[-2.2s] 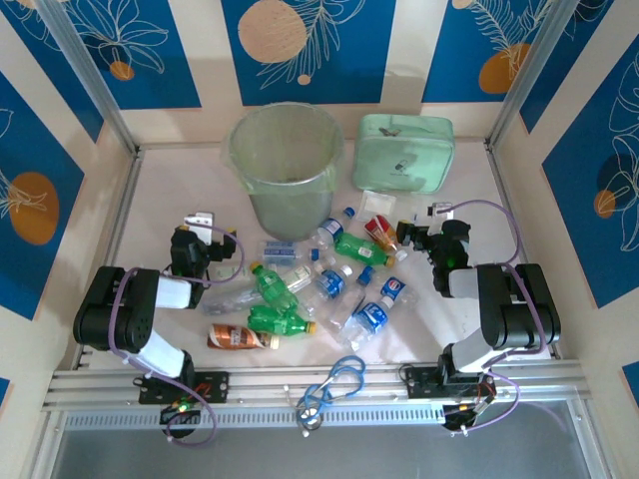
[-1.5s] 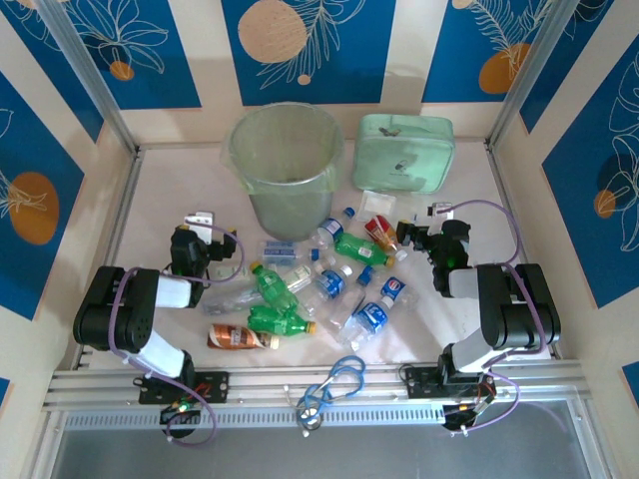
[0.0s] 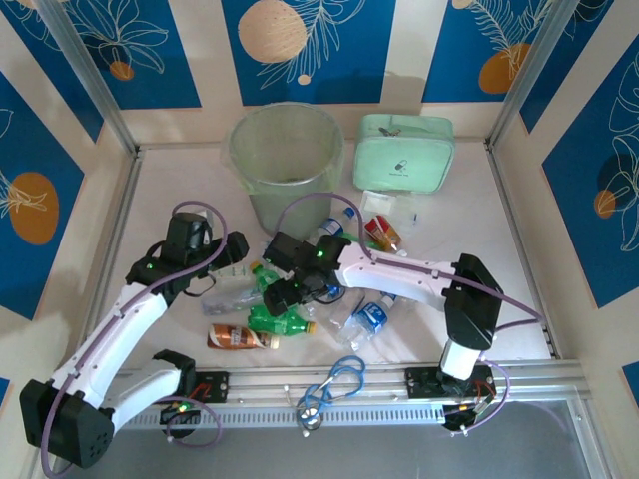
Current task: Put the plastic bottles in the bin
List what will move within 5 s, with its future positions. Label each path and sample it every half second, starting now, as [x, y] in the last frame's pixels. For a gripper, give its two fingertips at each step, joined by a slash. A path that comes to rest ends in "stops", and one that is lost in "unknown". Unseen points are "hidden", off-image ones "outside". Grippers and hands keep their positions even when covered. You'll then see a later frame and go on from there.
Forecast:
green bottle with yellow cap: [275, 289] [274, 289] [274, 288] [266, 270] [260, 256] [258, 257] [255, 258] [261, 207] [268, 155] hidden hidden
robot's left gripper: [214, 253]/[241, 243] [216, 255]/[240, 245] [217, 257]/[240, 247] [229, 244]/[250, 232] [232, 230]/[244, 220] [233, 230]/[244, 220] [236, 231]/[244, 223] [238, 216]/[243, 210] [237, 122]/[242, 115] [253, 122]/[263, 114] [257, 117]/[282, 108]
robot's right gripper: [278, 306]/[305, 293] [273, 310]/[299, 296] [274, 310]/[295, 299] [268, 287]/[287, 277] [263, 284]/[281, 273] [263, 283]/[282, 272] [259, 285]/[277, 274] [259, 265]/[292, 246] [357, 218]/[394, 224] [384, 225]/[418, 241] [384, 227]/[417, 241]

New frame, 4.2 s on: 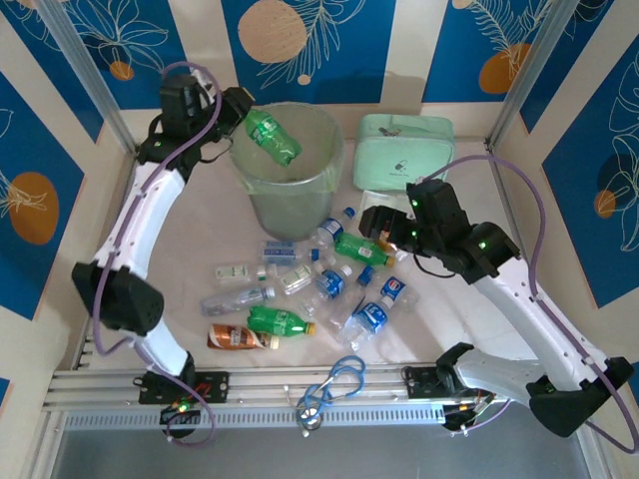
red and gold label bottle: [384, 237] [384, 237] [384, 237] [384, 237] [385, 237] [385, 232] [374, 201] [338, 168] [324, 162] [316, 157] [301, 111]
robot's left gripper: [243, 106]/[248, 99] [259, 129]/[277, 117] [246, 119]/[272, 112] [254, 204]/[275, 203] [255, 214]/[275, 210] [255, 216]/[274, 211] [261, 207]/[279, 203] [299, 195]/[304, 194] [316, 194]/[319, 195] [316, 194]/[318, 196] [290, 142]/[298, 141]
robot's right gripper: [368, 222]/[404, 232] [386, 228]/[420, 245] [378, 227]/[411, 238] [370, 226]/[403, 230] [372, 233]/[397, 234] [375, 226]/[395, 227] [368, 185]/[389, 191] [334, 146]/[346, 158] [318, 138]/[326, 153] [318, 138]/[329, 160] [389, 166]/[412, 192]

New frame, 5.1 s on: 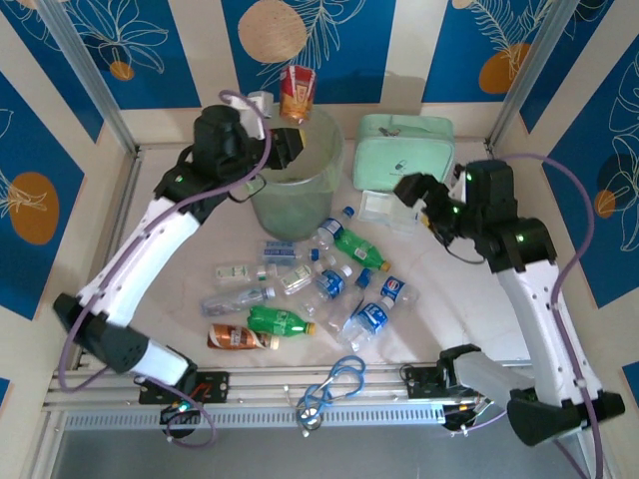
red and gold label bottle: [297, 100] [298, 128] hidden [289, 179] stops
clear bottle with blue label: [393, 289] [393, 289] [393, 289] [393, 289] [393, 289] [399, 291] [409, 297] [409, 300] [409, 300] [409, 300] [407, 278]
robot's left gripper: [292, 136]/[300, 135] [290, 154]/[300, 153] [285, 157]/[307, 155] [256, 171]/[281, 170] [237, 229]/[261, 224] [242, 229]/[265, 224] [244, 227]/[266, 223] stops
robot's right gripper: [399, 190]/[424, 216] [406, 251]/[434, 276] [401, 269]/[432, 292] [382, 280]/[418, 294] [377, 272]/[414, 277] [379, 279]/[415, 282] [391, 284]/[427, 293] [396, 291]/[427, 301] [401, 291]/[425, 299] [404, 292]/[424, 300] [405, 274]/[424, 283]

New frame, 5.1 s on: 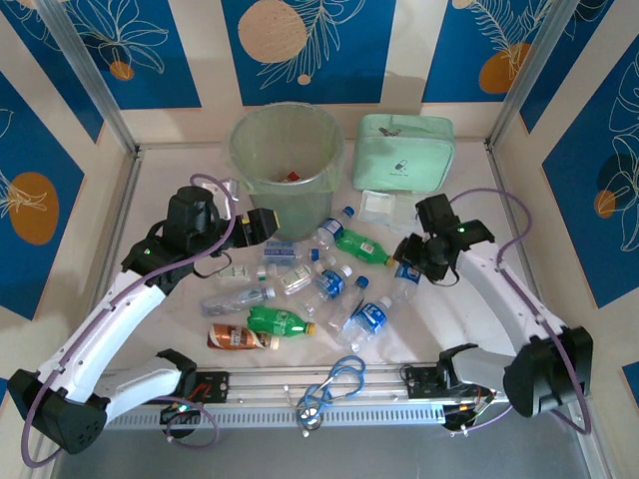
clear bottle with blue label: [406, 273] [366, 216] [331, 168] [321, 159] [316, 154] [310, 144] hidden hidden hidden hidden hidden
robot's left gripper: [250, 223]/[274, 218] [289, 210]/[308, 209] [318, 186]/[326, 184] [324, 179]/[325, 175] [322, 176]/[322, 171] [292, 138]/[304, 132] [286, 152]/[304, 145] [281, 158]/[308, 151] [255, 155]/[283, 150] [248, 212]/[270, 208] [242, 217]/[264, 214]
robot's right gripper: [404, 260]/[422, 270] [360, 180]/[377, 191] [326, 149]/[339, 163] [316, 141]/[326, 157] [314, 137]/[330, 163] [389, 147]/[407, 177] [393, 217]/[418, 243] [394, 220]/[421, 245] [377, 233]/[408, 252] [362, 211]/[381, 226] [354, 205]/[369, 220]

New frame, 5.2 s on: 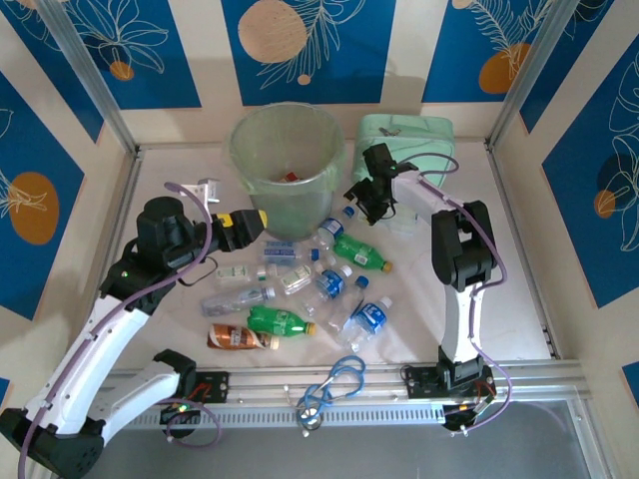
clear bottle with blue label: [330, 230] [330, 230] [330, 230] [333, 231] [335, 232] [341, 234] [348, 236] [346, 223] [344, 217] [340, 214] [318, 170]
robot's left gripper: [242, 217]/[264, 215] [243, 219]/[265, 217] [243, 219]/[265, 217] [244, 220]/[265, 217] [243, 222]/[267, 219] [242, 221]/[268, 218] [286, 225]/[306, 226] [330, 230]/[348, 241] [335, 235]/[350, 244] [336, 234]/[348, 241] [309, 202]/[328, 208]
robot's right gripper: [352, 203]/[366, 217] [346, 200]/[359, 213] [342, 206]/[354, 217] [344, 209]/[352, 216] [350, 212]/[356, 218] [358, 209]/[365, 216] [363, 198]/[371, 205] [363, 176]/[371, 184] [358, 176]/[366, 183] [357, 173]/[365, 181] [388, 165]/[415, 191]

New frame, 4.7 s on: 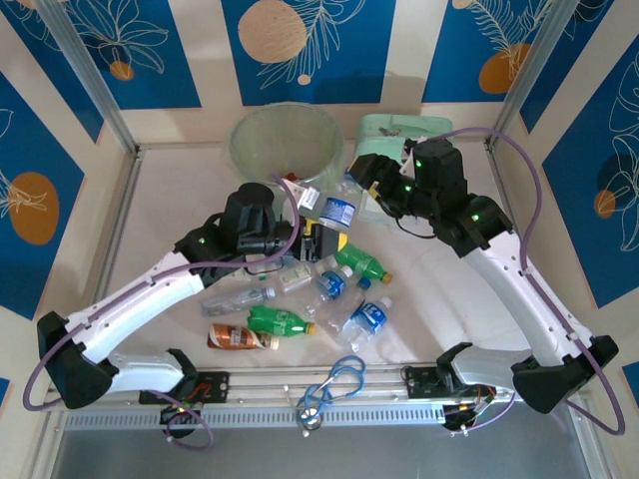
clear bottle with blue label: [338, 212] [304, 143] [286, 127] [287, 140] hidden hidden hidden hidden hidden hidden hidden
green bottle with yellow cap: [361, 262] [361, 262] [361, 262] [361, 262] [361, 262] [361, 262] [361, 262] [363, 264] [373, 262] [379, 261] [383, 256]
robot's left gripper: [331, 232]/[344, 238] [295, 167]/[316, 171] [278, 152]/[299, 151] [276, 164]/[297, 164] [272, 157]/[303, 158] [262, 156]/[292, 157] [259, 199]/[284, 198] [261, 201]/[284, 198] [262, 201]/[285, 198] [262, 204]/[285, 201] [266, 207]/[289, 205]
robot's right gripper: [353, 169]/[370, 186] [400, 183]/[428, 208] [395, 226]/[425, 248] [395, 246]/[426, 267] [392, 250]/[423, 269] [369, 262]/[405, 271] [356, 259]/[390, 262] [353, 263]/[386, 263] [360, 259]/[388, 263] [367, 259]/[386, 264] [376, 233]/[393, 240]

